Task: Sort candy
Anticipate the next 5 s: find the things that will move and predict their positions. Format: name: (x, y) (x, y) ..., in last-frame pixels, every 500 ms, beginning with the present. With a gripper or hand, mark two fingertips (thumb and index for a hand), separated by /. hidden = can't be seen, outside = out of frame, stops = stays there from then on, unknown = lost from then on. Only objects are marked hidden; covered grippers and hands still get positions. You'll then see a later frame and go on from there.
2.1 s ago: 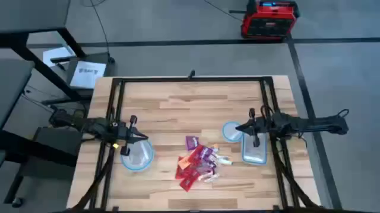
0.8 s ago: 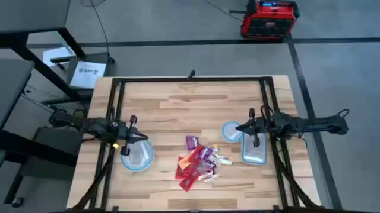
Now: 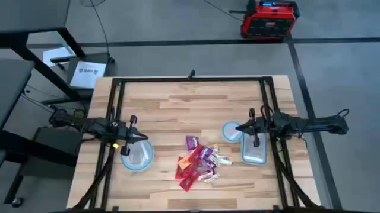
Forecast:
left gripper: (148, 138)/(148, 137) (148, 138)/(148, 137) (148, 138)/(148, 137) (148, 138)/(148, 137) (150, 135)/(150, 134) (165, 121)/(165, 120) (205, 124)/(205, 123) (215, 127)/(215, 126) (222, 130)/(222, 128) (221, 134)/(222, 133) (214, 134)/(215, 133)

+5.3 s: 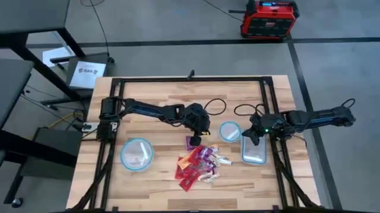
small round container with blue-rimmed lid: (230, 132) (219, 131) (212, 130) (212, 130) (212, 130) (212, 130) (209, 128) (214, 119) (214, 118) (211, 118) (209, 122)
left gripper: (210, 134)/(210, 133) (203, 131)/(204, 130) (215, 132)/(216, 131) (216, 132)/(217, 131) (217, 132)/(218, 131) (218, 133)/(218, 131) (210, 135)/(211, 133) (209, 133)/(210, 131) (207, 131)/(208, 130) (210, 127)/(210, 125) (212, 124)/(213, 122)
right gripper: (241, 134)/(242, 135) (229, 133)/(230, 134) (223, 134)/(224, 135) (224, 131)/(224, 134) (225, 129)/(224, 133) (226, 127)/(224, 131) (222, 127)/(220, 131) (220, 126)/(218, 131) (227, 105)/(223, 109) (224, 104)/(220, 108) (220, 112)/(216, 115)

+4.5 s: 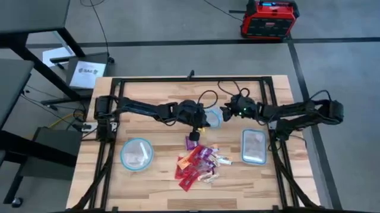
small round container with blue-rimmed lid: (211, 118) (209, 122) (209, 121) (209, 118) (209, 118) (209, 118) (206, 122) (205, 124) (201, 126) (199, 126) (197, 120)
left gripper: (210, 127)/(210, 125) (212, 124)/(213, 122) (213, 119)/(213, 118) (212, 118)/(213, 116) (211, 119)/(212, 118) (212, 117)/(212, 116) (209, 122)/(210, 121) (202, 126)/(203, 125) (197, 132)/(198, 131) (198, 131)/(200, 129) (200, 123)/(201, 121)
right gripper: (224, 104)/(220, 108) (220, 112)/(216, 115) (220, 113)/(216, 117) (221, 113)/(218, 118) (221, 120)/(219, 126) (220, 117)/(218, 123) (219, 121)/(217, 128) (217, 118)/(215, 124) (215, 114)/(212, 119) (213, 114)/(210, 118) (208, 118)/(205, 122)
human hand: outside outside outside outside outside outside outside outside outside (334, 123)/(334, 128) (323, 92)/(324, 97)

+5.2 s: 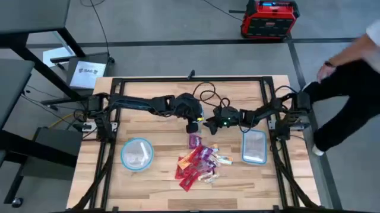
small round container with blue-rimmed lid: (196, 117) (201, 110) (201, 110) (201, 110) (201, 110) (201, 110) (201, 109) (201, 110) (201, 112) stops
left gripper: (200, 119)/(201, 117) (200, 117)/(200, 115) (194, 118)/(195, 117) (204, 111)/(204, 110) (205, 111)/(205, 110) (208, 110)/(208, 109) (207, 112)/(207, 110) (207, 113)/(207, 112) (207, 117)/(207, 115) stops
right gripper: (206, 120)/(203, 124) (209, 118)/(206, 122) (216, 107)/(213, 112) (214, 105)/(211, 111) (216, 109)/(214, 116) (214, 110)/(212, 118) (210, 114)/(208, 121) (208, 116)/(207, 123) (210, 117)/(208, 124) (208, 122)/(208, 130) (208, 121)/(208, 129)

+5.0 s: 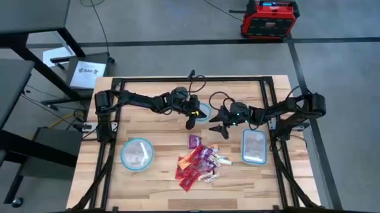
left gripper: (206, 117)/(207, 116) (205, 117)/(206, 115) (205, 118)/(206, 117) (200, 115)/(201, 114) (195, 112)/(195, 111) (190, 110)/(190, 109) (187, 109)/(187, 108) (194, 119)/(195, 118) (199, 121)/(199, 120) (203, 111)/(203, 110) (206, 111)/(207, 110)
right gripper: (208, 121)/(208, 129) (208, 118)/(207, 125) (202, 124)/(204, 130) (203, 120)/(204, 127) (204, 116)/(204, 123) (203, 114)/(203, 120) (197, 114)/(197, 116) (199, 112)/(199, 114) (204, 117)/(204, 119) (211, 125)/(211, 127) (211, 128)/(211, 131)

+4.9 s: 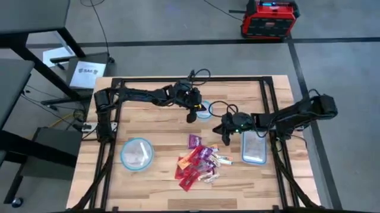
left gripper: (206, 111)/(207, 109) (206, 112)/(207, 111) (207, 112)/(207, 111) (207, 115)/(208, 114) (208, 115)/(208, 114) (208, 115)/(209, 114) (210, 117)/(211, 115) (211, 119)/(211, 118) (209, 117)/(210, 116) (203, 115)/(204, 114) (195, 119)/(196, 118)
right gripper: (213, 129)/(213, 131) (205, 124)/(203, 130) (204, 122)/(201, 127) (214, 117)/(211, 122) (210, 124)/(208, 130) (206, 125)/(204, 131) (205, 124)/(203, 130) (203, 127)/(204, 133) (206, 129)/(207, 135) (211, 120)/(211, 127) (215, 108)/(214, 115)

